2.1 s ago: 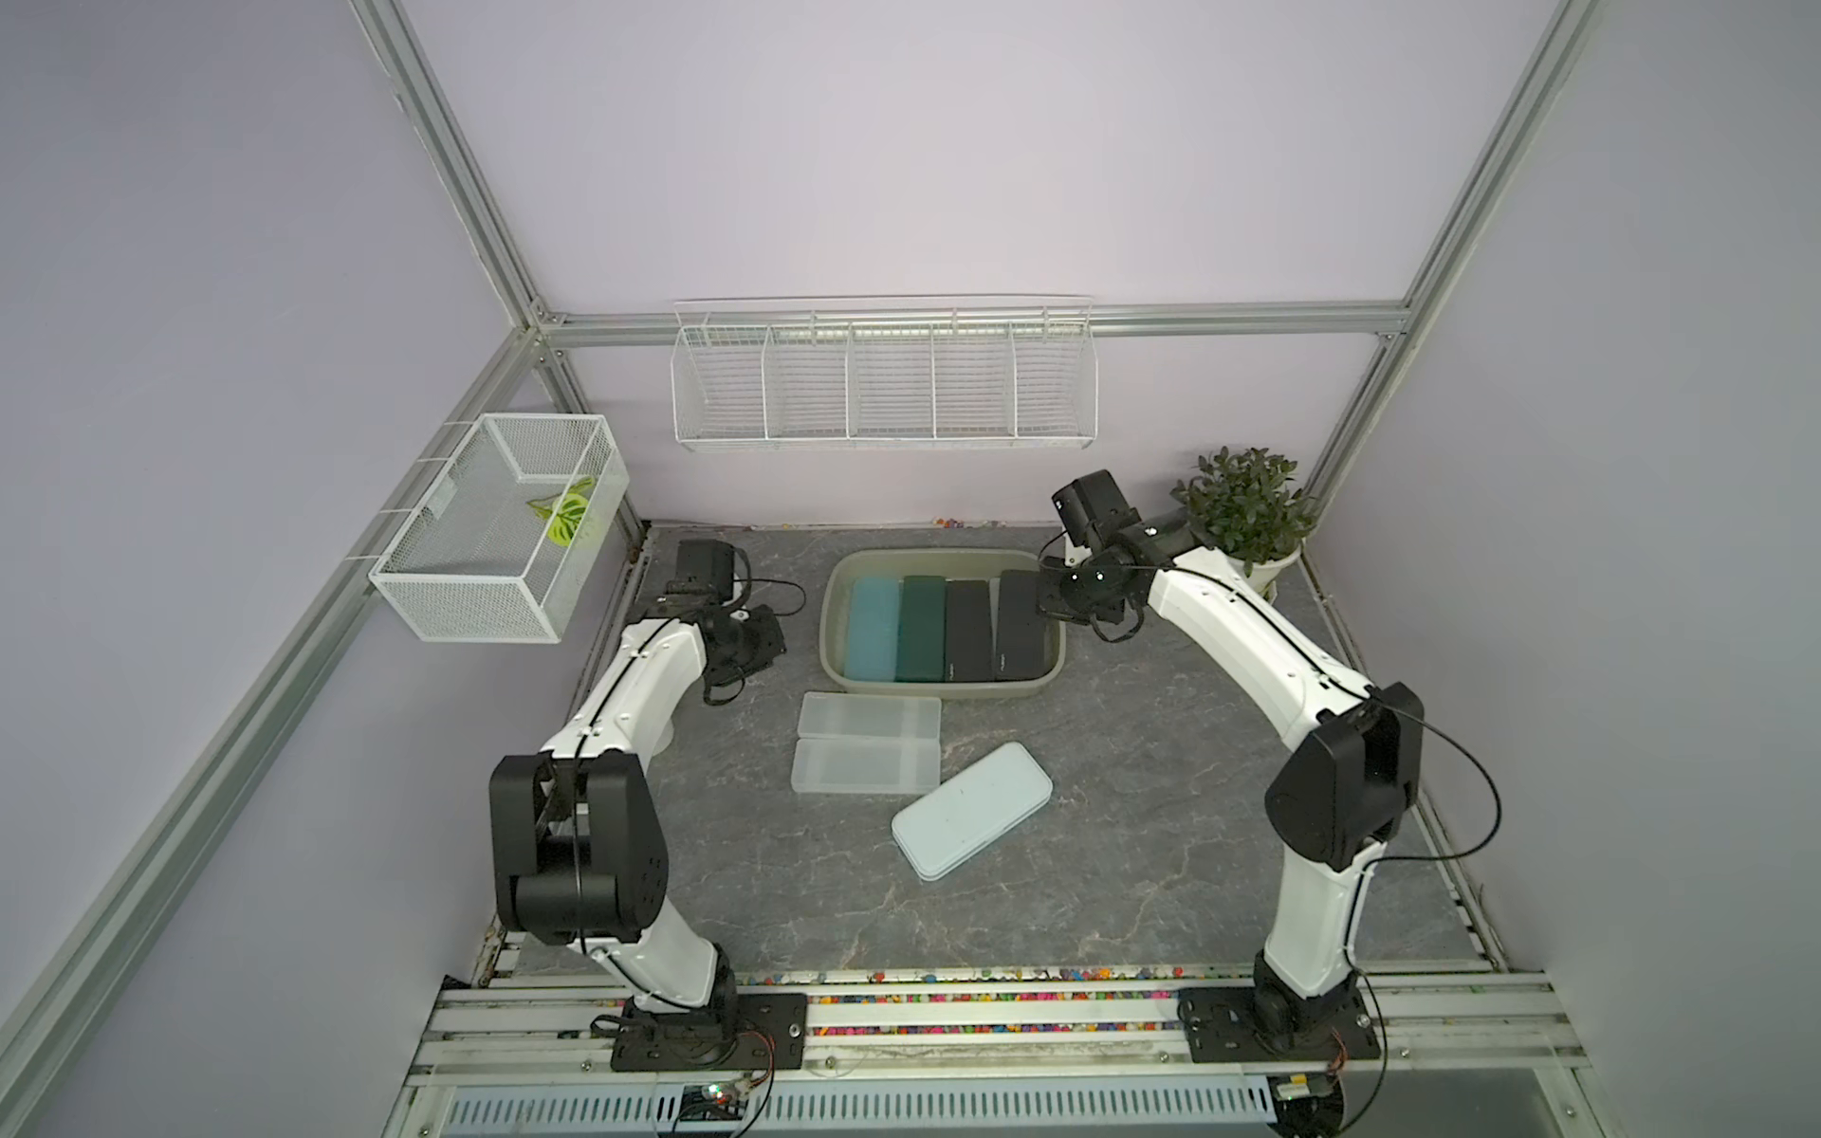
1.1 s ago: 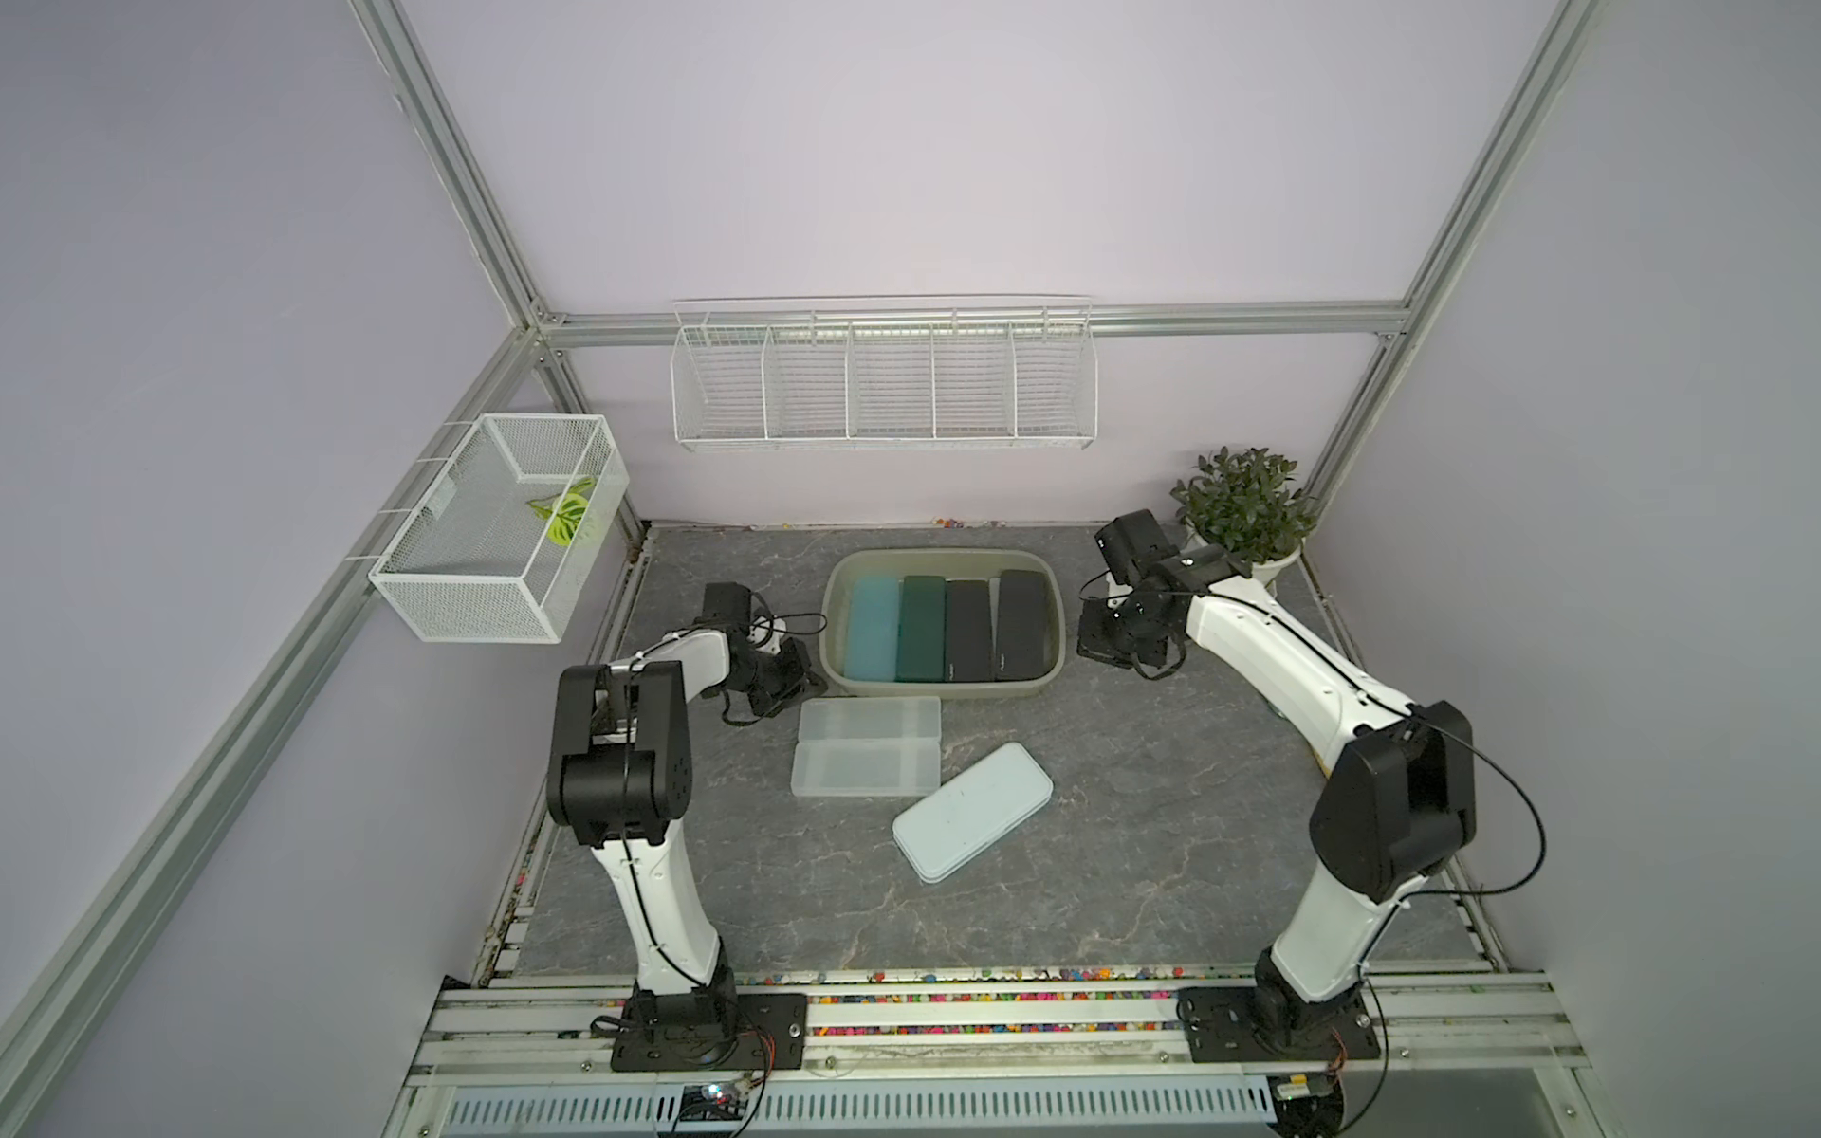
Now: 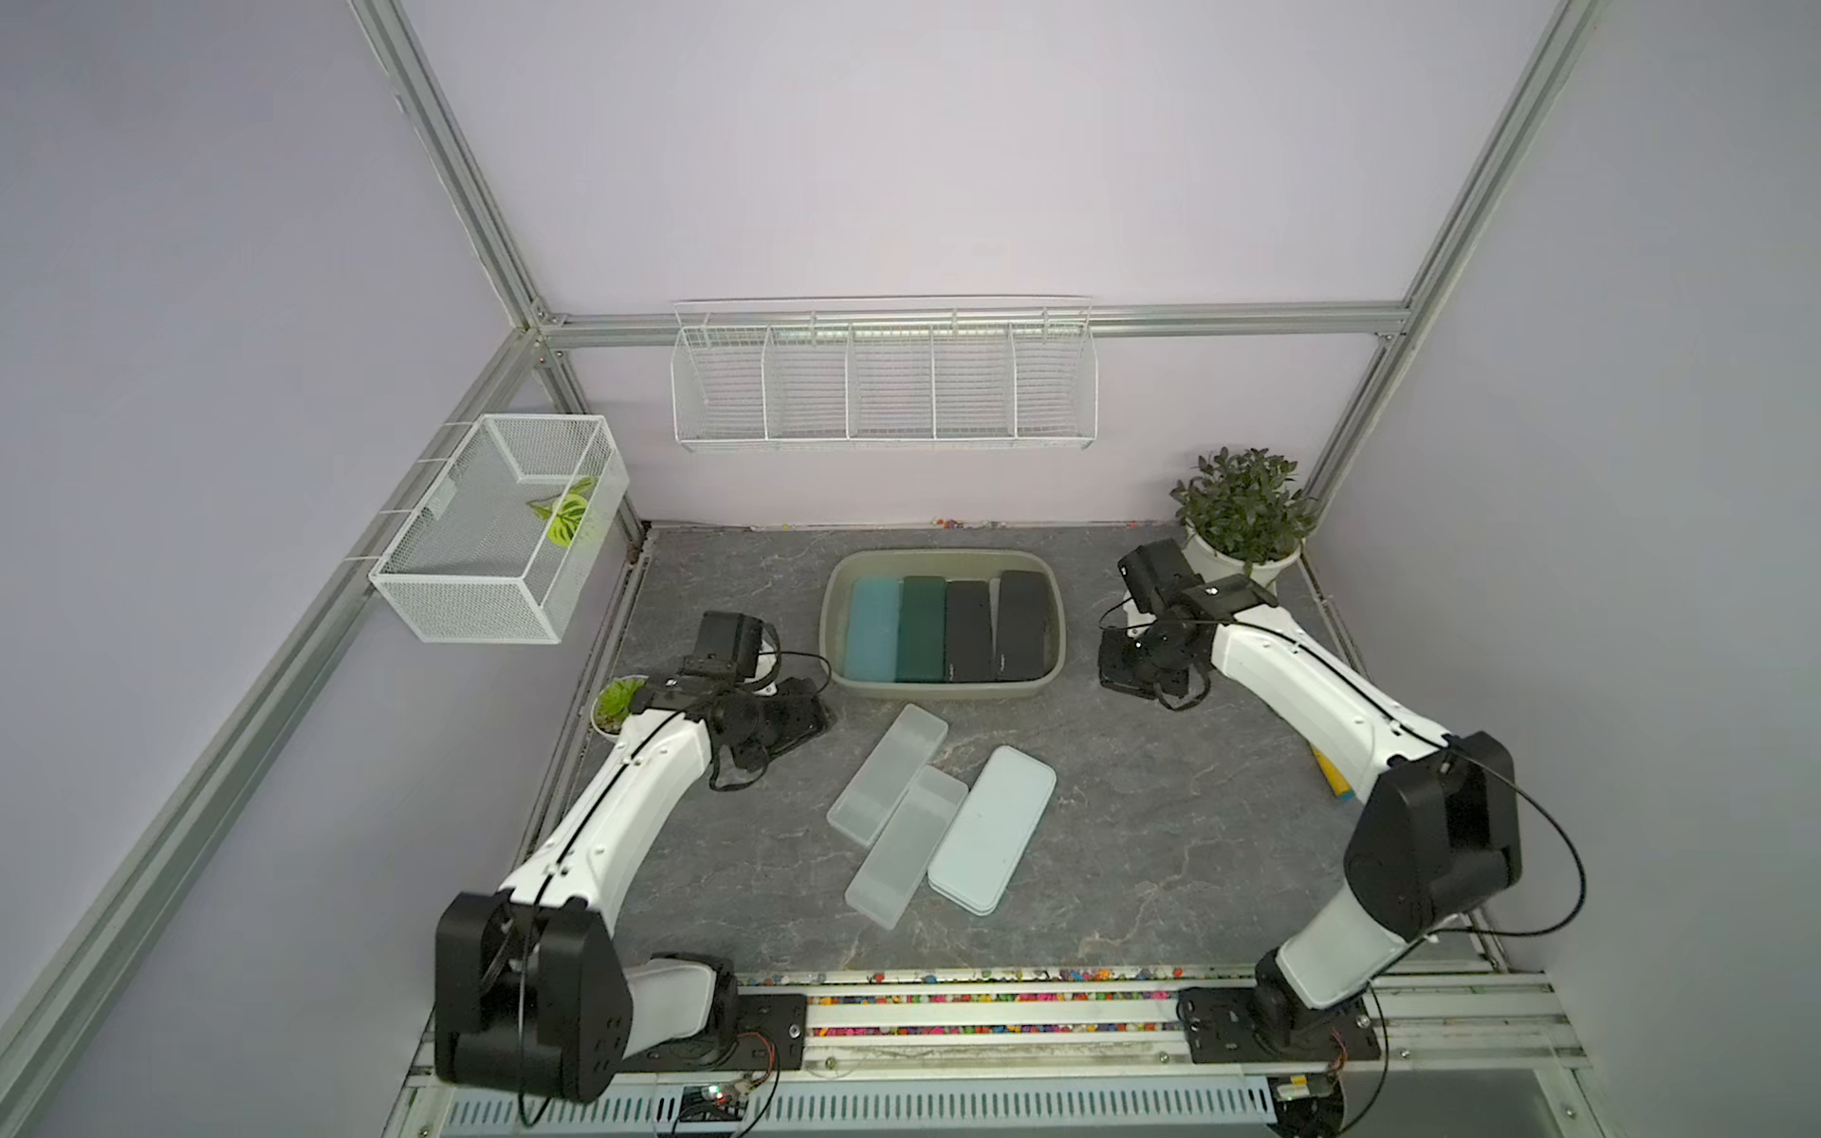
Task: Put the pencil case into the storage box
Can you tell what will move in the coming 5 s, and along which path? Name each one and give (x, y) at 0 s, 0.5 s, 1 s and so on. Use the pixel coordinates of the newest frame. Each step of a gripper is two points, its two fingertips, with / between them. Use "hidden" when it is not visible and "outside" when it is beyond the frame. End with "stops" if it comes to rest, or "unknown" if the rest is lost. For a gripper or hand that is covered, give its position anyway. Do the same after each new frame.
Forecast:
translucent frosted pencil case: (905, 845) (905, 845) (905, 845) (906, 846) (913, 850) (934, 809) (948, 673) (938, 596) (957, 611) stops
left gripper: (828, 720)/(780, 754) (916, 821)/(856, 826) (928, 858)/(855, 847) (940, 890)/(857, 864) (947, 888)/(880, 862) (963, 850)/(902, 829) (972, 715)/(915, 701) (967, 626)/(911, 621) (985, 634)/(931, 632) stops
right gripper: (1101, 677)/(1135, 694) (1111, 690)/(1145, 707) (1118, 700)/(1152, 715) stops

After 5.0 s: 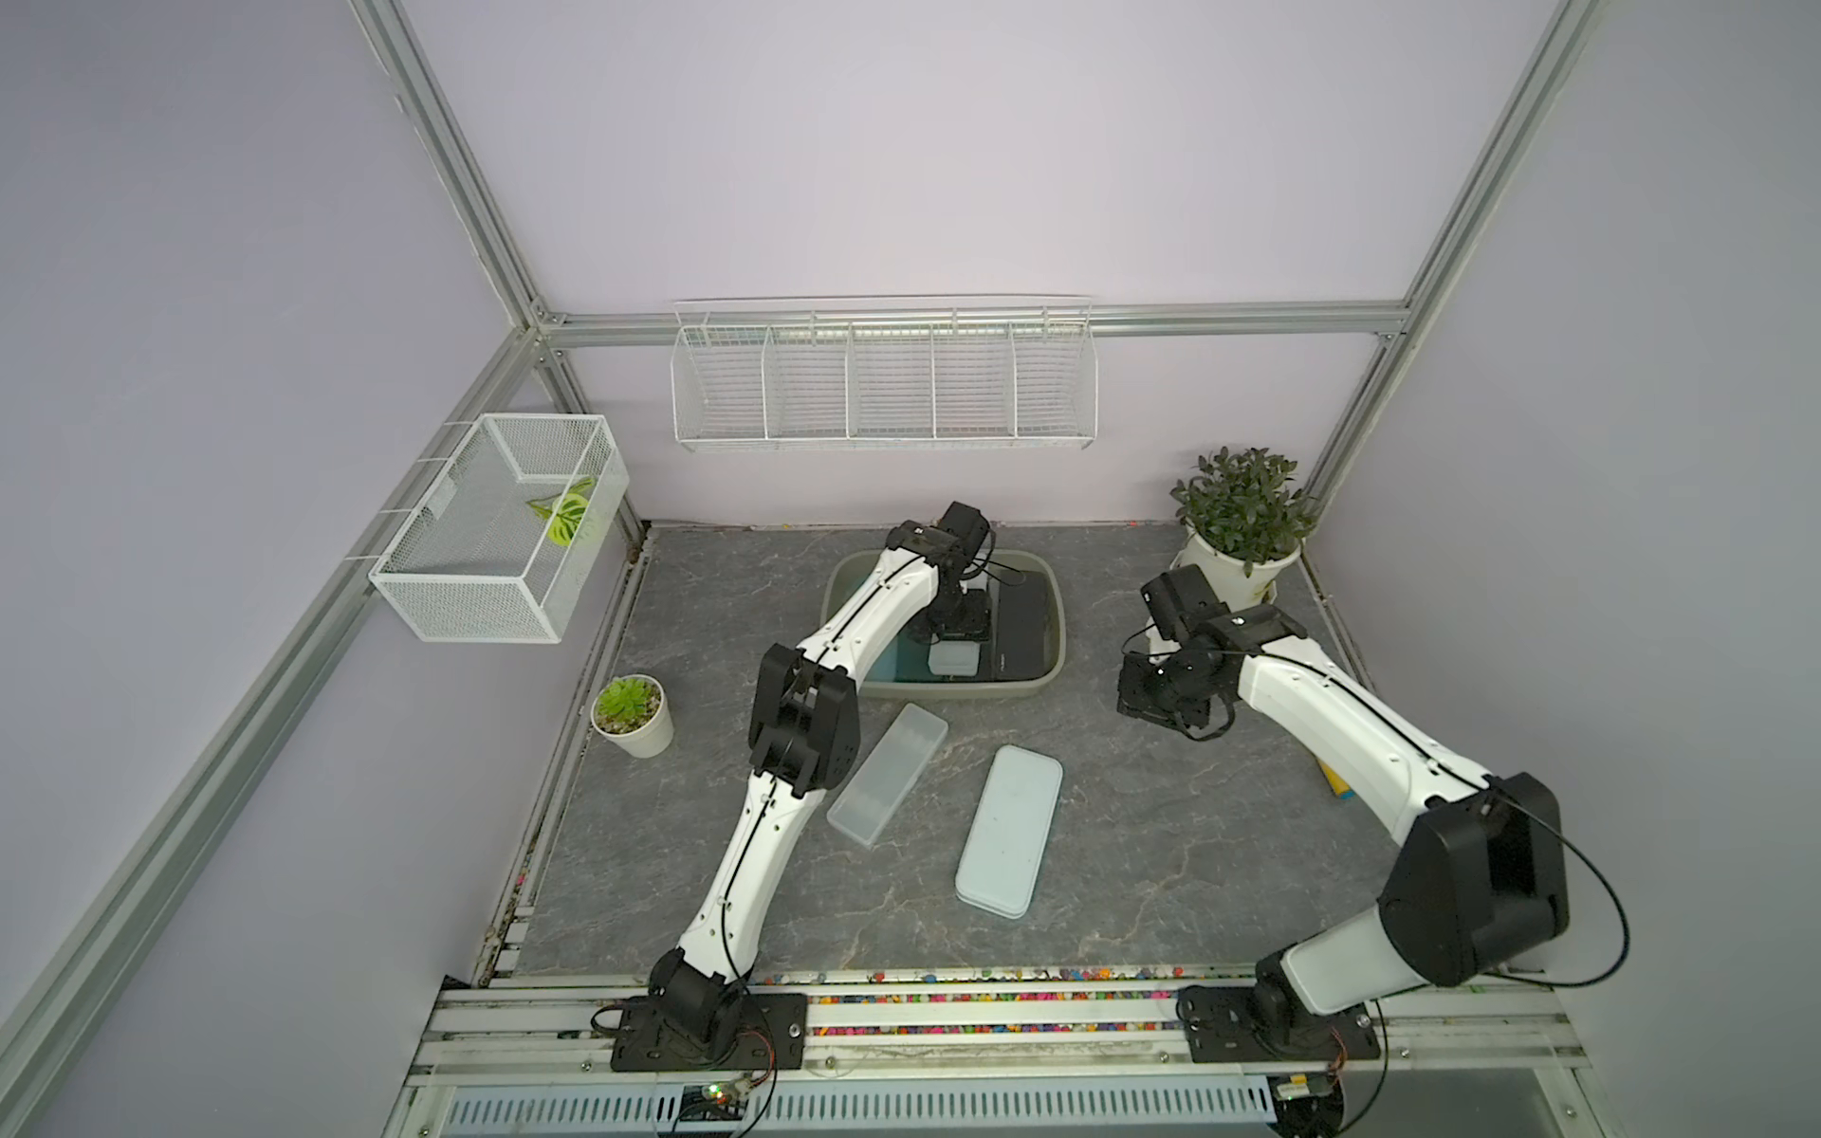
translucent frosted pencil case: (888, 774) (888, 774) (888, 774) (888, 774) (888, 774) (888, 774) (888, 774) (891, 754) (910, 671) (917, 635) (916, 623)
left gripper: (984, 634)/(930, 632) (993, 637)/(928, 634) (1004, 637)/(937, 634) (960, 673)/(897, 660) (912, 747)/(856, 721) (901, 799)/(851, 768) (905, 808)/(856, 777) (905, 782)/(856, 754) (930, 700)/(875, 683) (942, 651)/(886, 642) (947, 633)/(886, 627)

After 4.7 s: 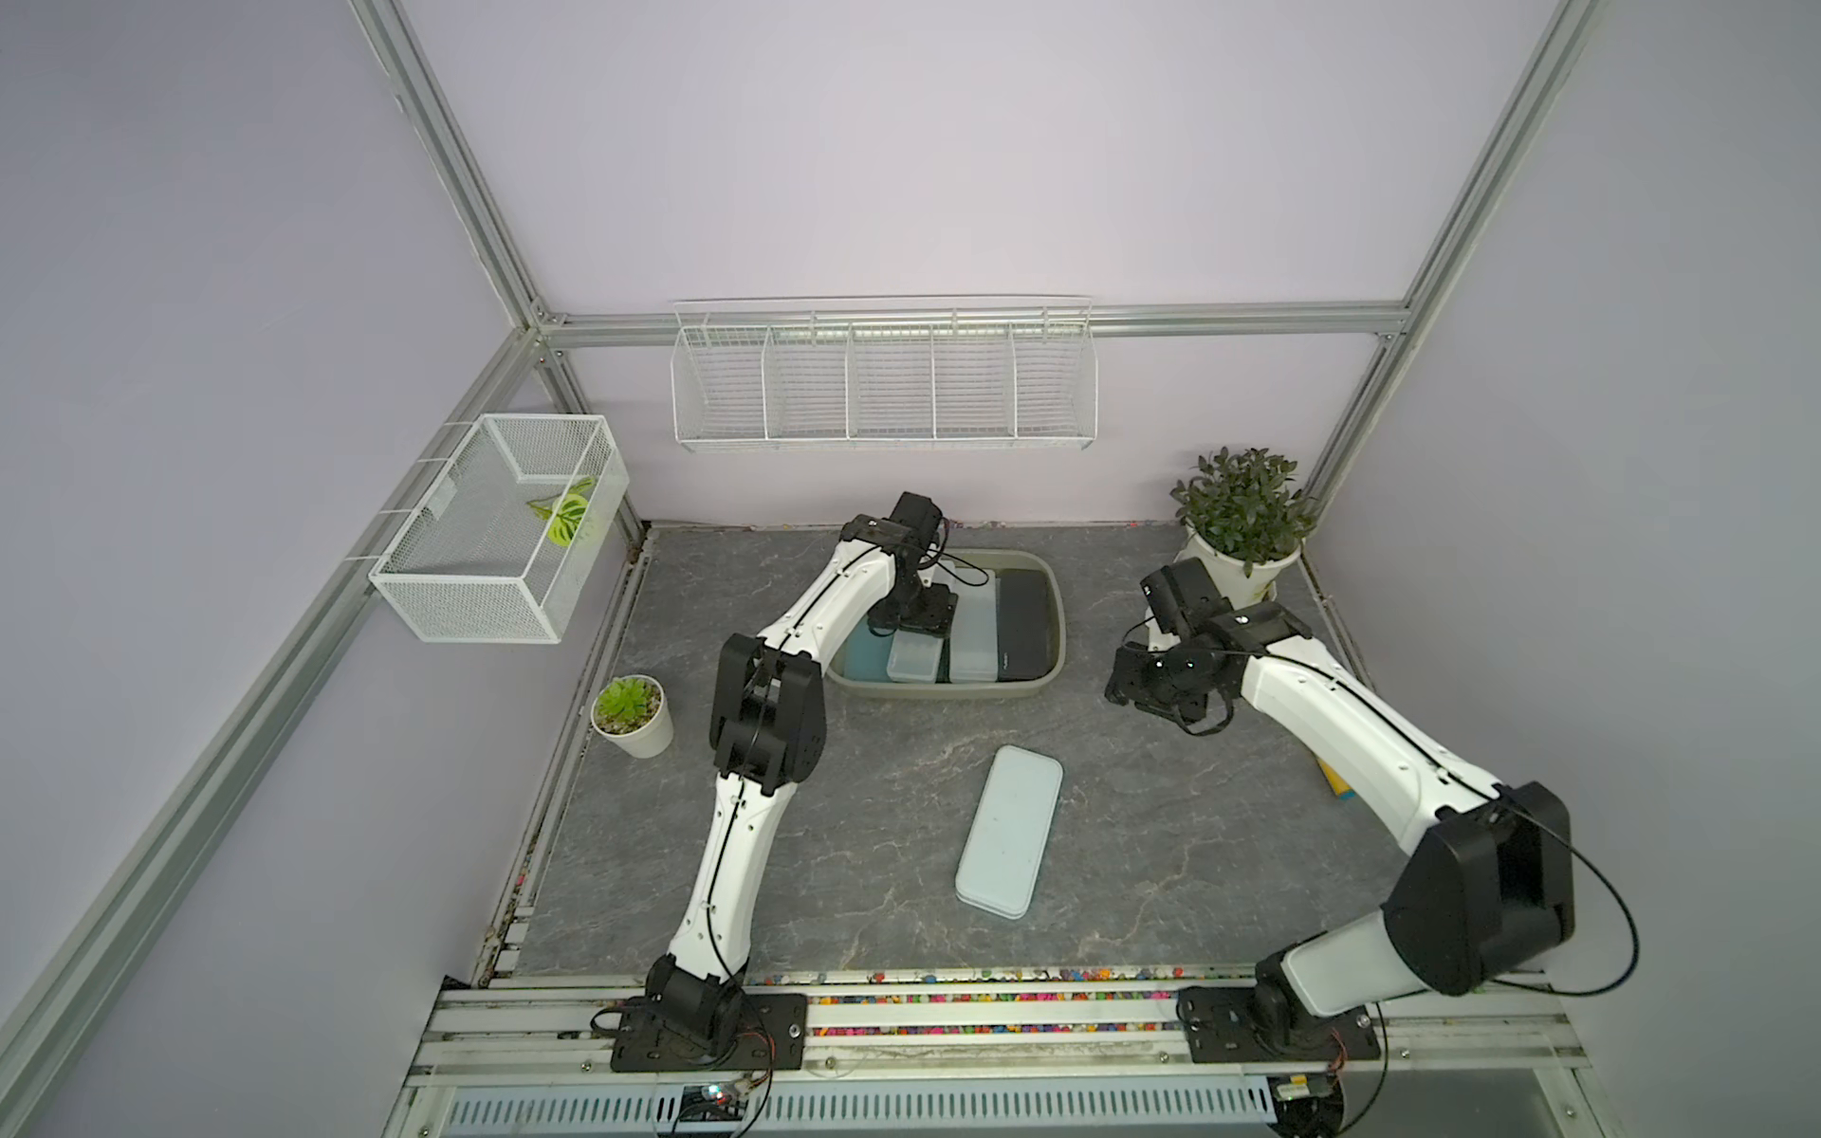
pale blue rounded pencil case: (1010, 831) (1010, 831) (1010, 831) (1010, 831) (1010, 831) (1010, 831) (1010, 831) (1010, 826) (1008, 827) (1011, 807) (960, 709)
left gripper: (947, 632)/(891, 626) (947, 634)/(884, 628) (950, 632)/(882, 626) (955, 620)/(887, 621) (954, 661)/(890, 660) (951, 715)/(892, 711) (966, 784)/(914, 780) (996, 823)/(967, 803) (995, 831)/(976, 803) (935, 798)/(920, 771) (859, 753)/(848, 722)
right gripper: (1107, 694)/(1141, 708) (1107, 701)/(1141, 716) (1109, 705)/(1143, 719) (1110, 708)/(1144, 722) (1095, 731)/(1127, 747) (1077, 760)/(1107, 778) (1049, 795)/(1080, 813) (1013, 801)/(1041, 821) (992, 801)/(1019, 822) (989, 783)/(1018, 800) (939, 690)/(969, 702)

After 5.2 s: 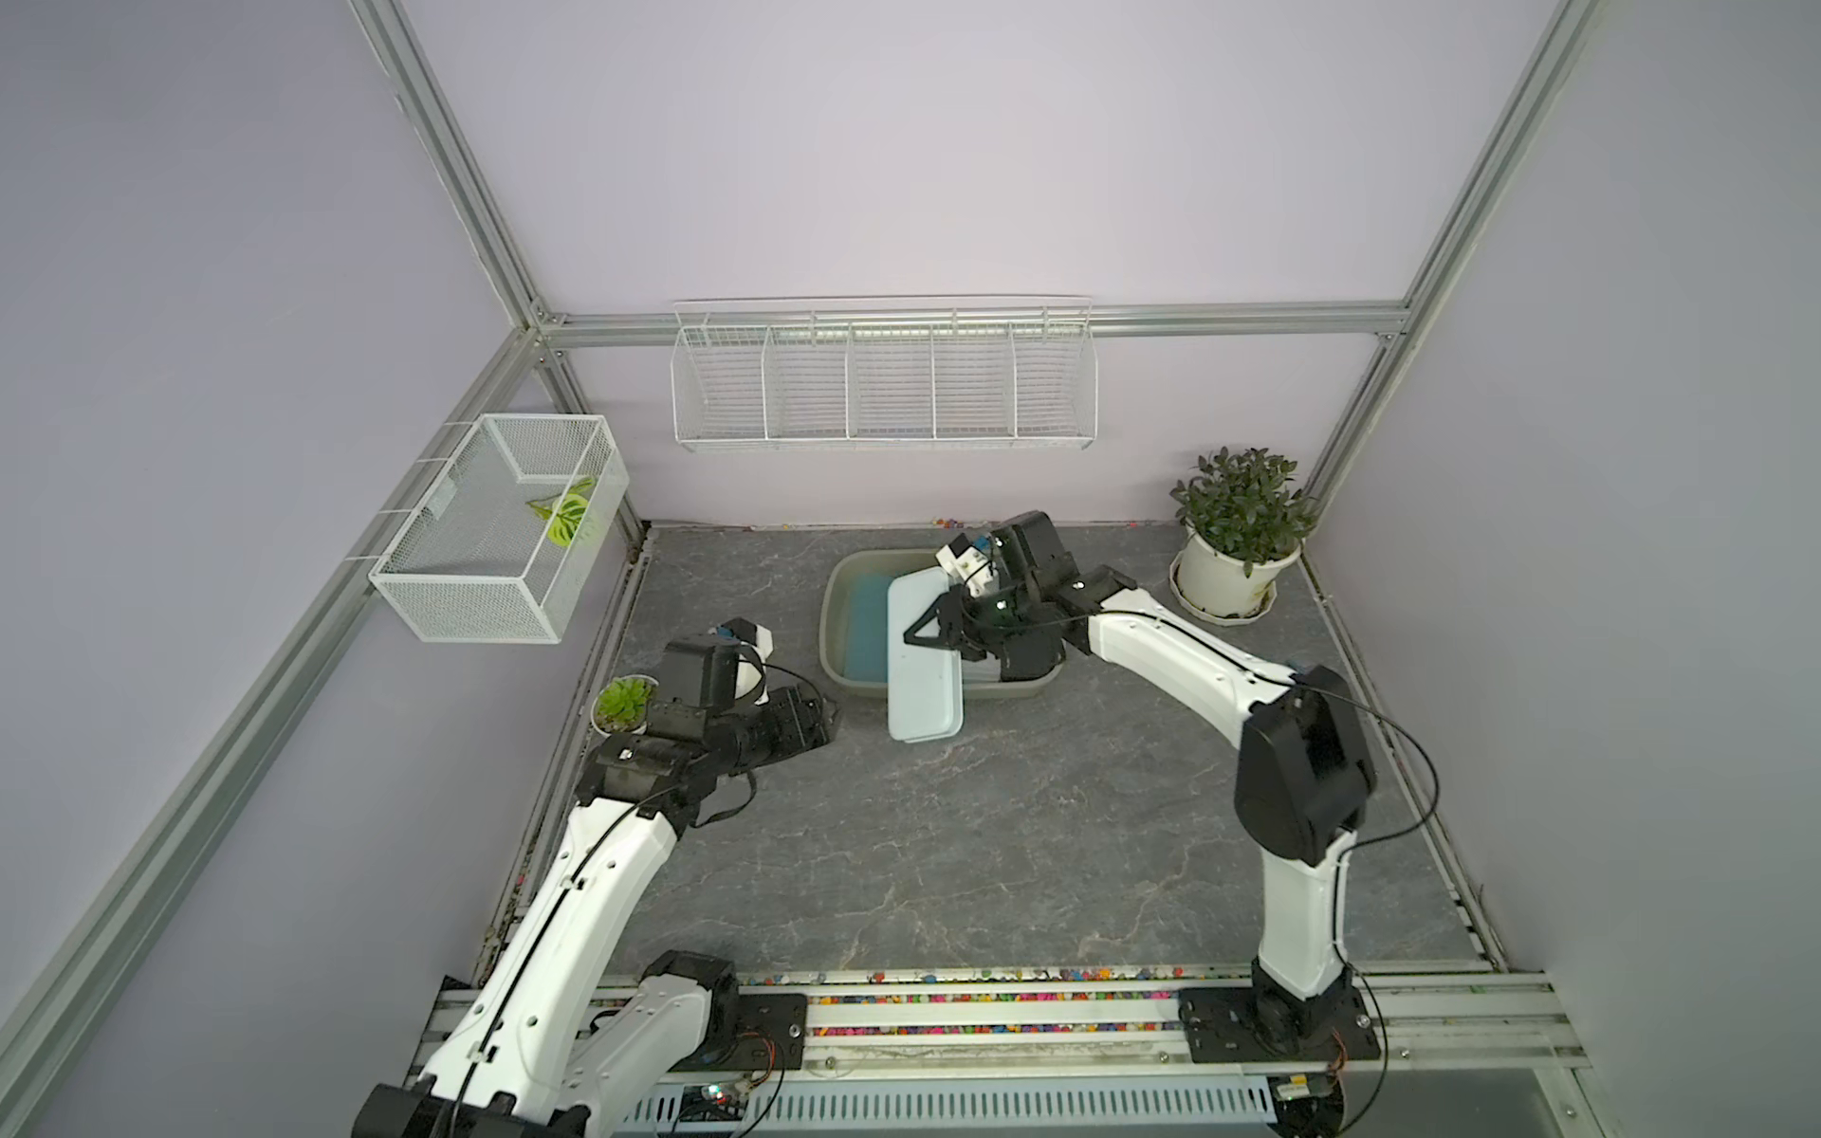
pale blue rounded pencil case: (925, 654) (896, 611) (883, 612) (877, 618) stops
left gripper: (831, 740)/(819, 706) (813, 726)/(801, 695) (810, 720)/(798, 689) (808, 717)/(796, 685) (807, 715)/(795, 684) (805, 714)/(794, 683) (803, 712)/(792, 681) (801, 708)/(789, 677) (796, 682)/(783, 652) (788, 666)/(773, 636) (772, 696)/(753, 659)
right gripper: (905, 637)/(936, 649) (880, 593)/(912, 605) (869, 595)/(900, 607) (867, 602)/(897, 613) (879, 605)/(907, 616) (891, 608)/(917, 620) (882, 622)/(910, 633) (887, 613)/(915, 625) (994, 608)/(1009, 638) (1151, 660)/(1155, 708) (1184, 691)/(1184, 733)

